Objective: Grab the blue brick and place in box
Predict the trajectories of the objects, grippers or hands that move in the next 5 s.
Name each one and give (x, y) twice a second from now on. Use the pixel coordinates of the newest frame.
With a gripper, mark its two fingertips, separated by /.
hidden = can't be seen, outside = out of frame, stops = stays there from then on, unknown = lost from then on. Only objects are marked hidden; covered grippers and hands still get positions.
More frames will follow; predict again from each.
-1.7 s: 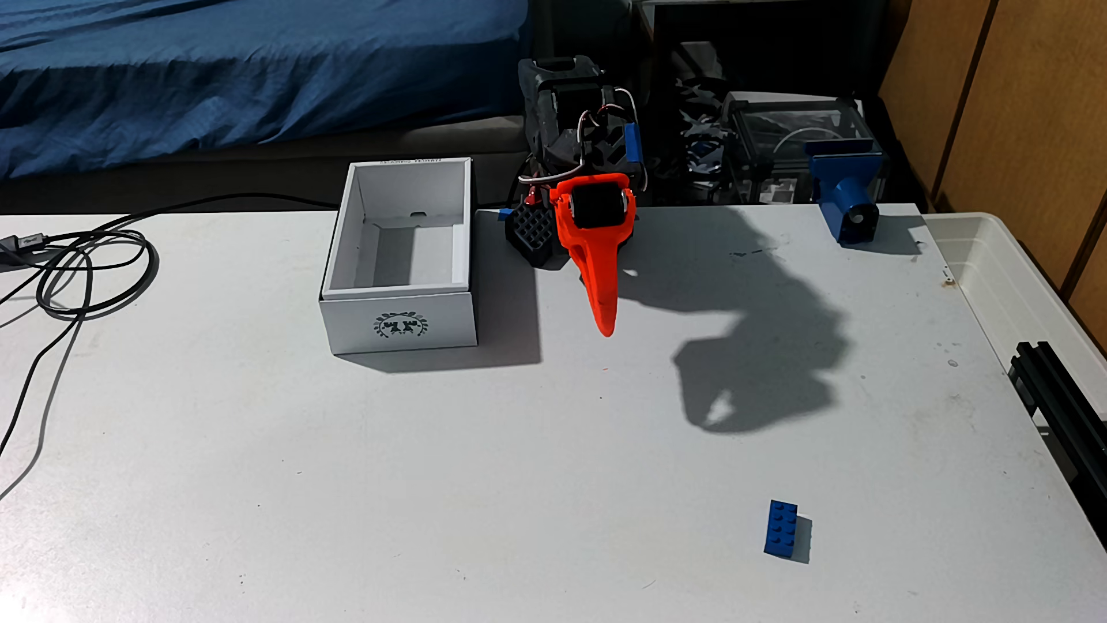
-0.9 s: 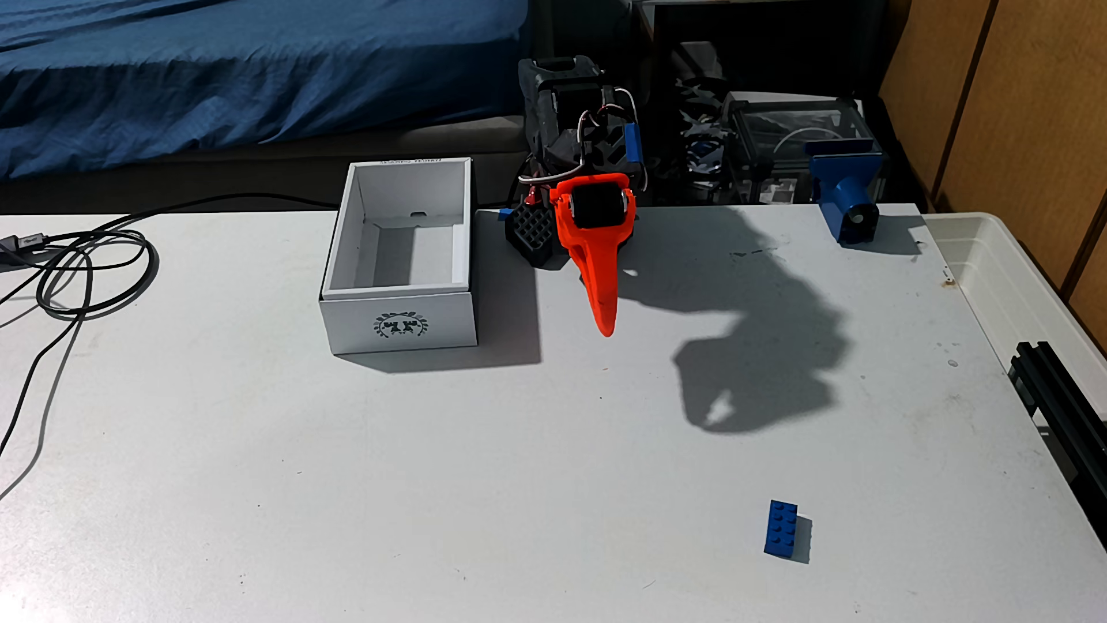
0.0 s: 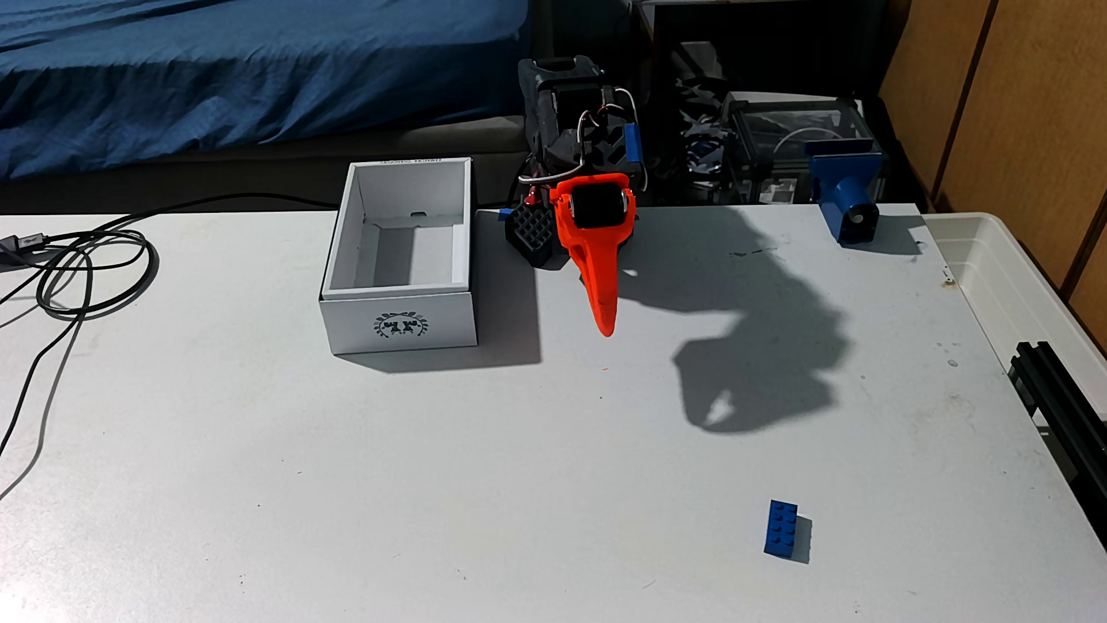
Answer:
gripper: (609, 335)/(609, 335) (609, 335)/(609, 335) (609, 335)/(609, 335) (609, 335)/(609, 335) (609, 335)/(609, 335) (612, 313)/(612, 313) (612, 248)/(612, 248) (619, 208)/(619, 208) (615, 317)/(615, 317) (687, 380)/(687, 380) (769, 360)/(769, 360)

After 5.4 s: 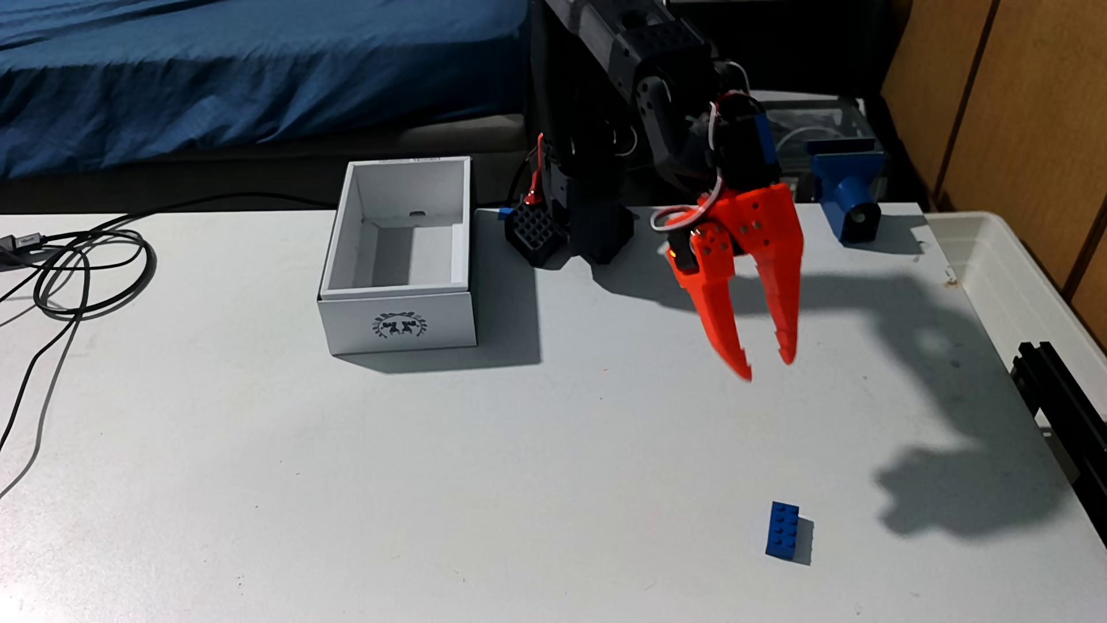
gripper: (788, 369)/(767, 377) (791, 424)/(727, 446) (787, 442)/(695, 462) (792, 464)/(689, 479) (816, 487)/(709, 503) (824, 513)/(717, 529) (821, 524)/(714, 537) (815, 536)/(708, 548) (810, 555)/(725, 563) (820, 546)/(737, 555) (822, 541)/(742, 550)

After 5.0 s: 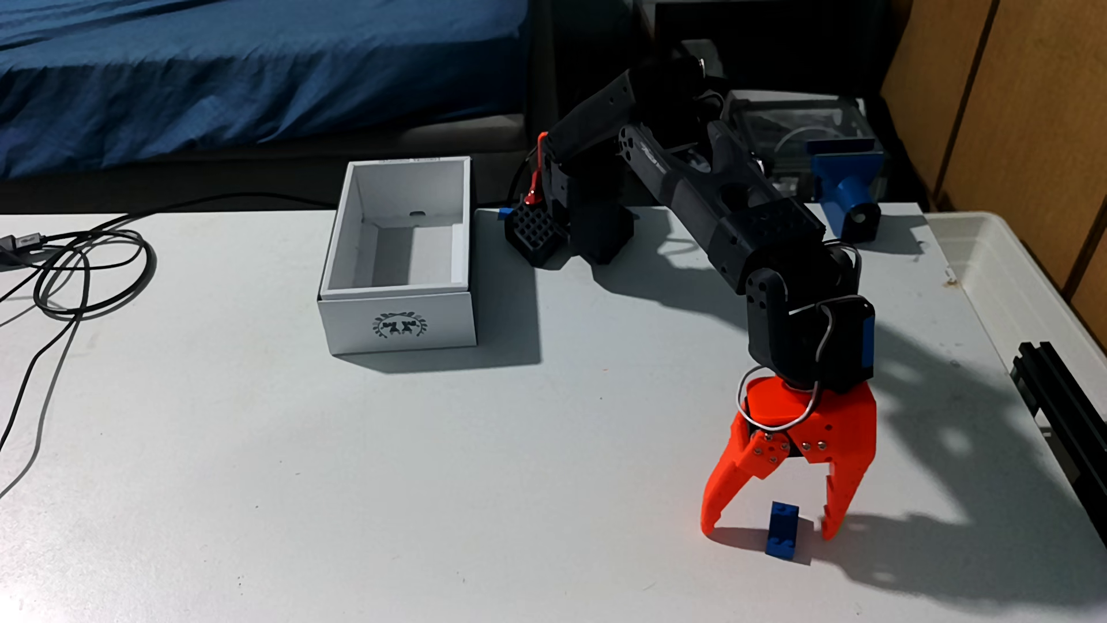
blue brick: (782, 530) (782, 530) (782, 530) (791, 531) (780, 522) (723, 472) (605, 397) (464, 323) (472, 243) (444, 225) (425, 232)
gripper: (822, 541)/(742, 550) (819, 536)/(762, 542) (813, 531)/(771, 535) (804, 527)/(782, 528) (789, 523)/(776, 524) (729, 474)/(717, 473) (622, 406)/(609, 405) (474, 328)/(462, 327) (485, 238)/(474, 238) (462, 222)/(452, 221) (400, 228)/(391, 225)

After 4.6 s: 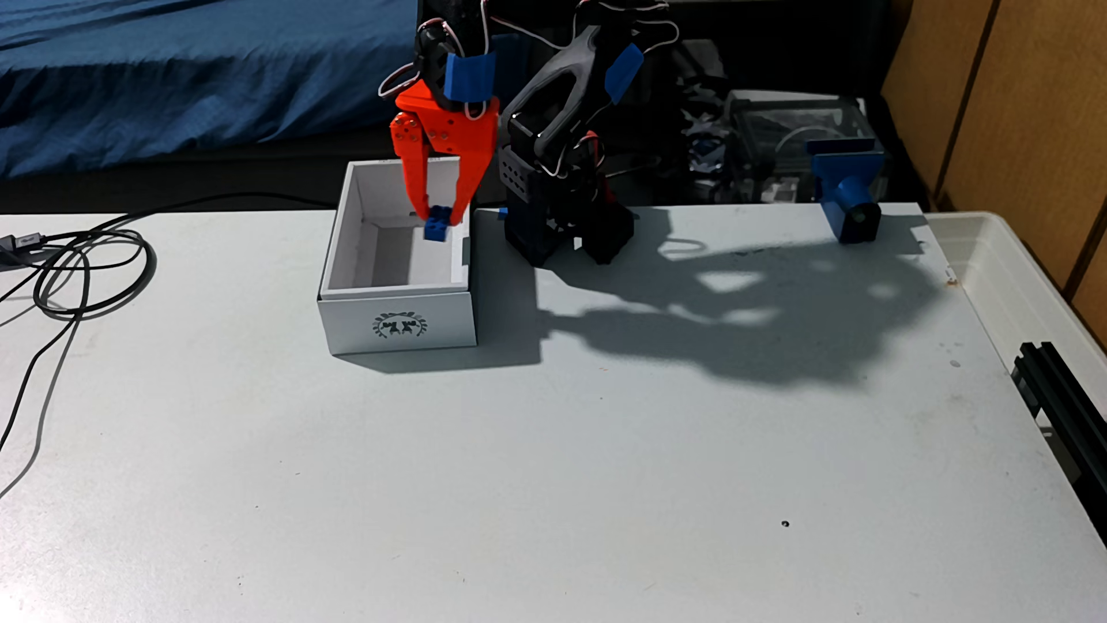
blue brick: (438, 223) (422, 234) (406, 245) (397, 250) (390, 275) (386, 291) stops
gripper: (450, 226)/(440, 224) (392, 227)/(382, 224) (403, 237)/(393, 234) (404, 256)/(395, 253) (401, 253)/(389, 249) (377, 236)/(361, 229) (363, 203)/(345, 192) (472, 174)/(460, 156) (577, 231)/(572, 215) (620, 268)/(619, 253) (619, 313)/(620, 301)

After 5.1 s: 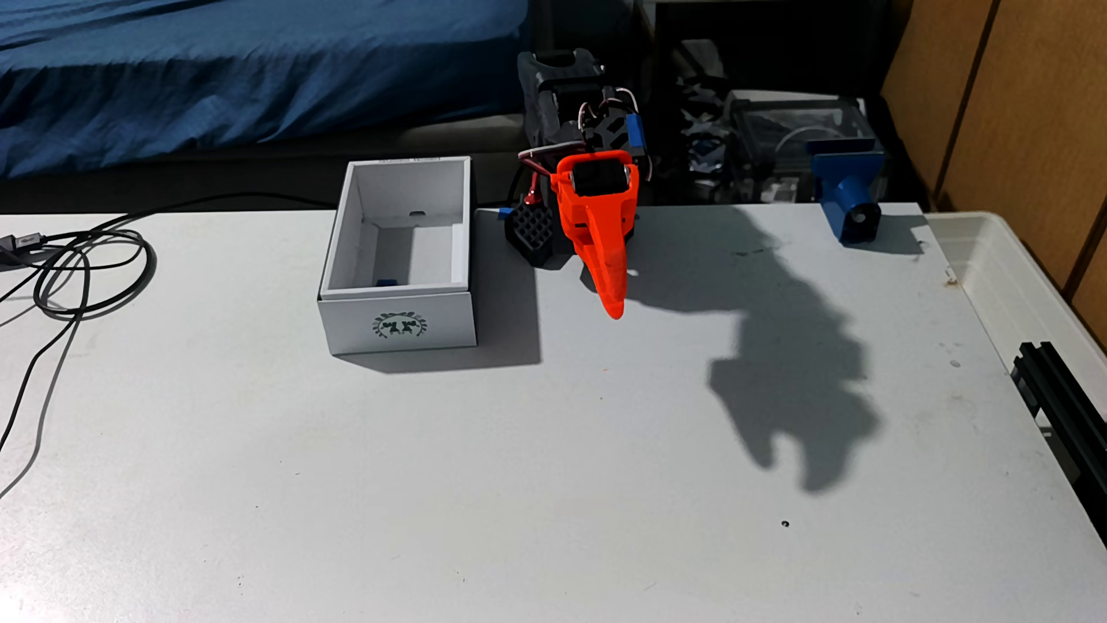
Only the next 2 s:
gripper: (619, 319)/(620, 308) (635, 317)/(637, 306) (634, 320)/(634, 319) (620, 340)/(620, 340) (620, 340)/(620, 340)

